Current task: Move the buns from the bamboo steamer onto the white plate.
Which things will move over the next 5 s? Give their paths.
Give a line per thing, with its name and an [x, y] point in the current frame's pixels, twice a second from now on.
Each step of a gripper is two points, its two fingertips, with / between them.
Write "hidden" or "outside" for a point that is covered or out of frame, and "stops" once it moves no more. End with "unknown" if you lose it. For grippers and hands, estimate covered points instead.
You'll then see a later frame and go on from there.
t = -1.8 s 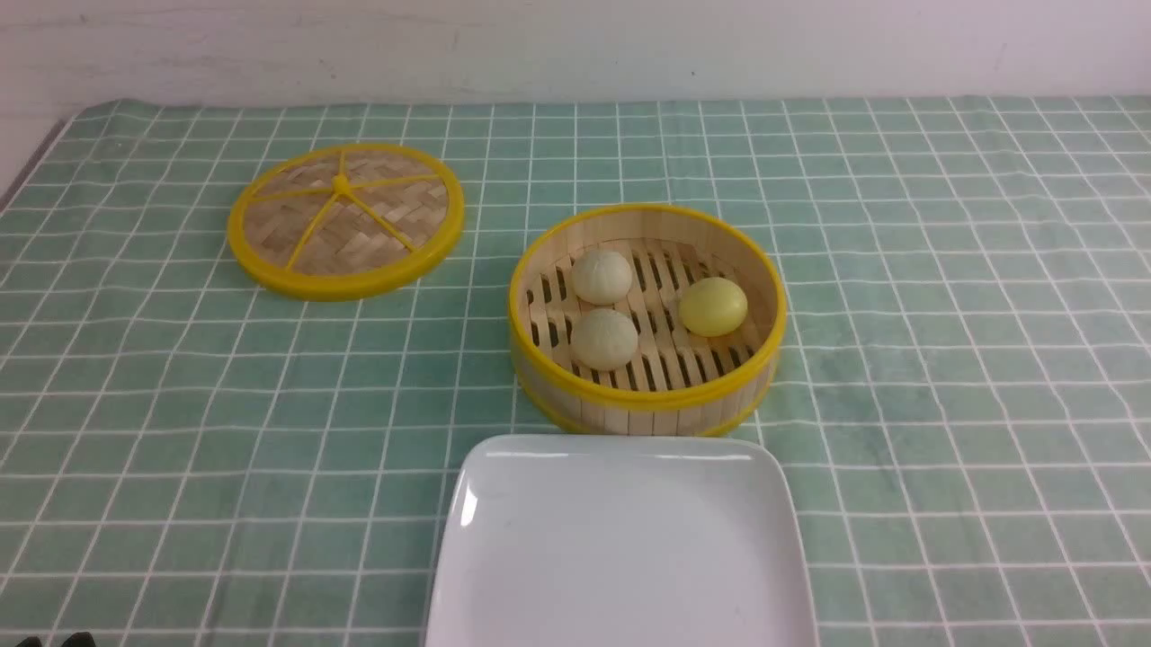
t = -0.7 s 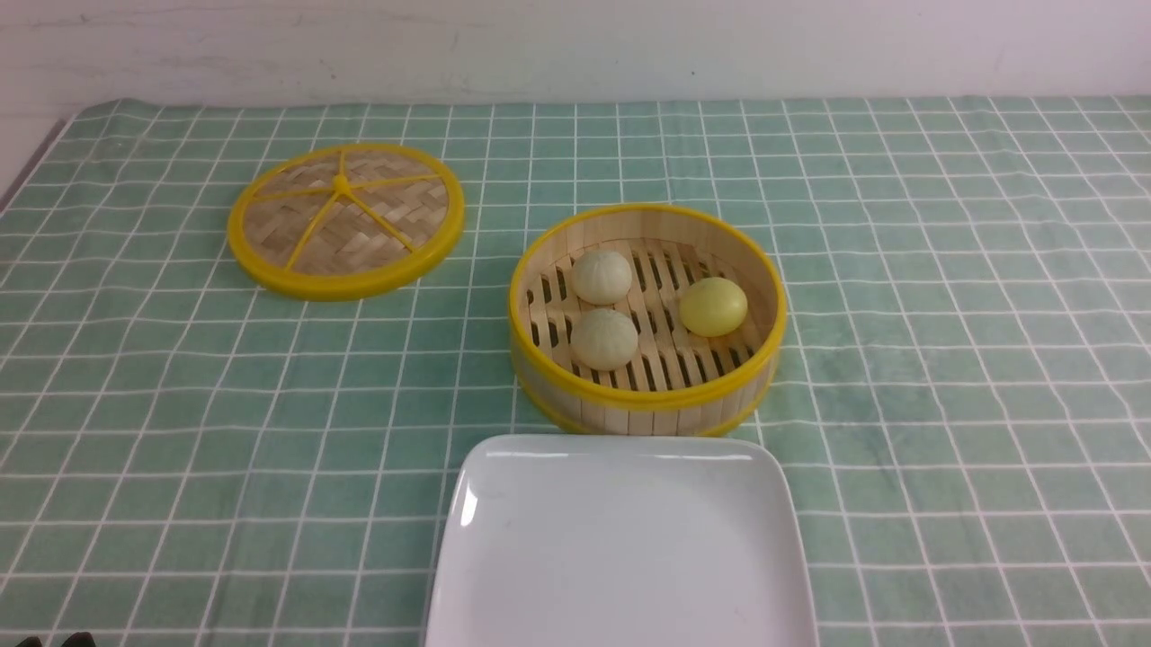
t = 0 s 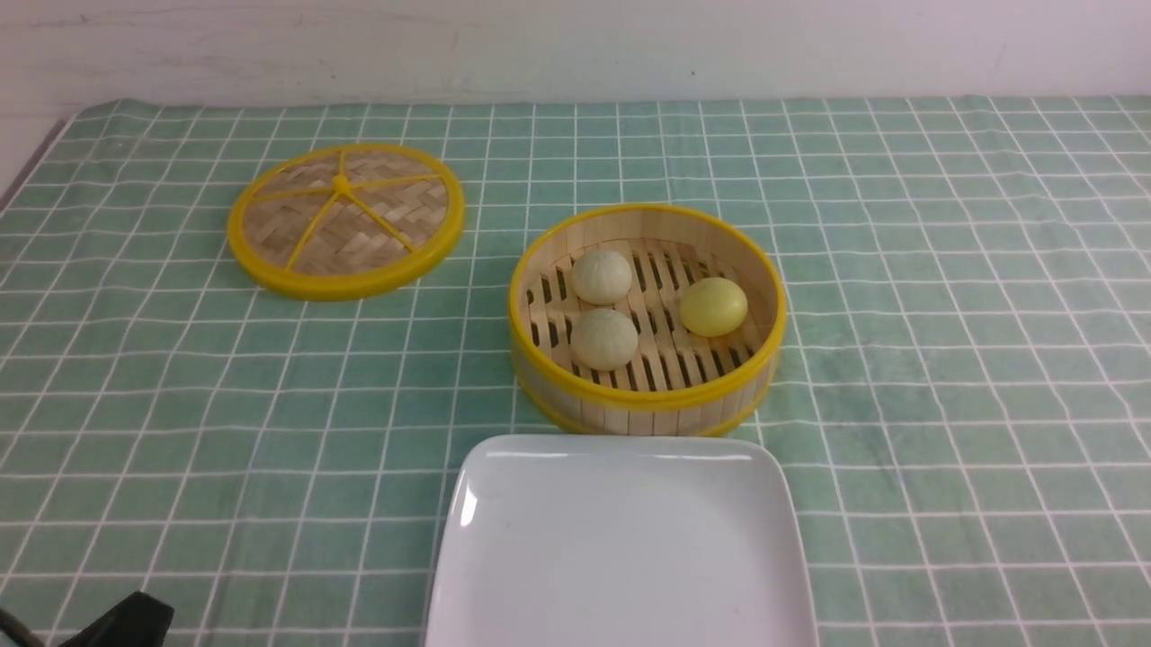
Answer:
yellow bun: [714, 306] [714, 306] [714, 306] [714, 306] [724, 351] [735, 397] [732, 469] [722, 533] stops
robot's left gripper: [138, 640]/[150, 614] [75, 555]/[80, 531] [213, 639]/[213, 639] outside outside outside outside/[250, 645] [239, 600]/[254, 594] [320, 376]/[324, 375] [579, 313]/[606, 310] [612, 344]/[633, 346]
robot's right gripper: outside outside outside [796, 396]/[805, 393] [700, 281]/[739, 266] [728, 270]/[731, 269] [700, 501]/[706, 499] [748, 439]/[809, 421] [1130, 512]/[1130, 512] outside [1139, 558]/[1141, 557]

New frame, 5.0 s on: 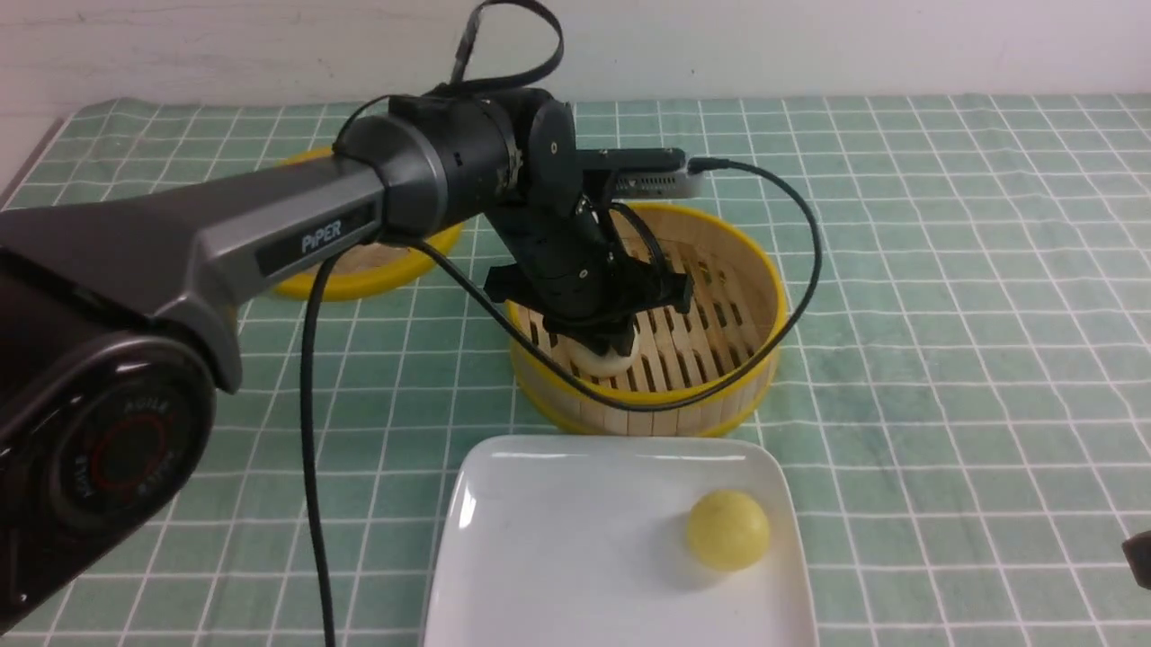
white bun: [604, 343] [577, 266] [513, 320] [588, 507] [606, 540] [622, 568] stops
white bun: hidden [601, 275] [601, 275] hidden hidden [601, 275] [605, 276] [579, 155] [555, 376] [540, 631] [539, 642]
robot's left gripper: [612, 344]/[633, 346] [596, 241]/[598, 242] [522, 307]/[524, 307] [587, 492]/[596, 495] [585, 392]/[648, 394] [585, 230]/[592, 229] [583, 273]/[623, 268] [588, 176]/[592, 175] [476, 291]/[482, 291] [526, 613]/[538, 614] [495, 595]/[578, 603]
robot's right gripper: [1139, 558]/[1141, 557] [1136, 560]/[1139, 558] [1135, 560]/[1139, 558] [1129, 540]/[1135, 537] [1127, 532]/[1136, 527] [1124, 530]/[1137, 524] [1113, 556]/[1128, 549] [1111, 553]/[1127, 545] [1109, 553]/[1127, 544] [1110, 553]/[1130, 543] outside

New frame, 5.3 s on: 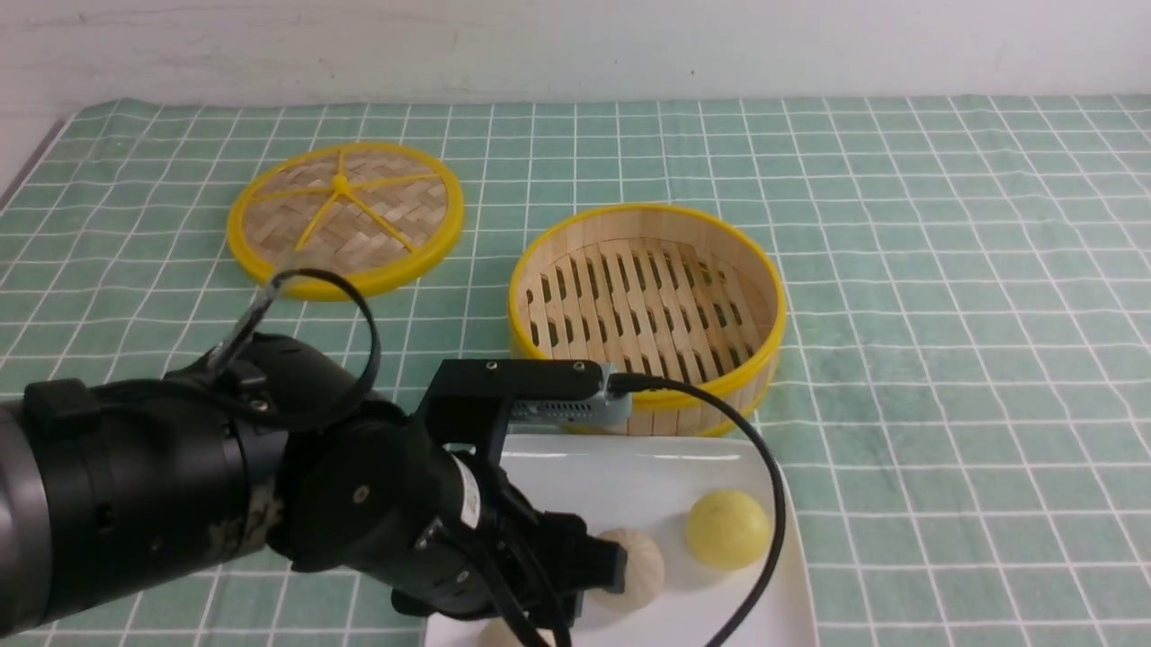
robot's left gripper: [497, 589]/[577, 598] [510, 590]/[562, 596] [517, 591]/[556, 595] [522, 593]/[548, 596] [522, 591]/[522, 591] [426, 481]/[426, 481] [368, 497]/[369, 497] [381, 477]/[383, 478] [182, 537]/[186, 537] outside outside

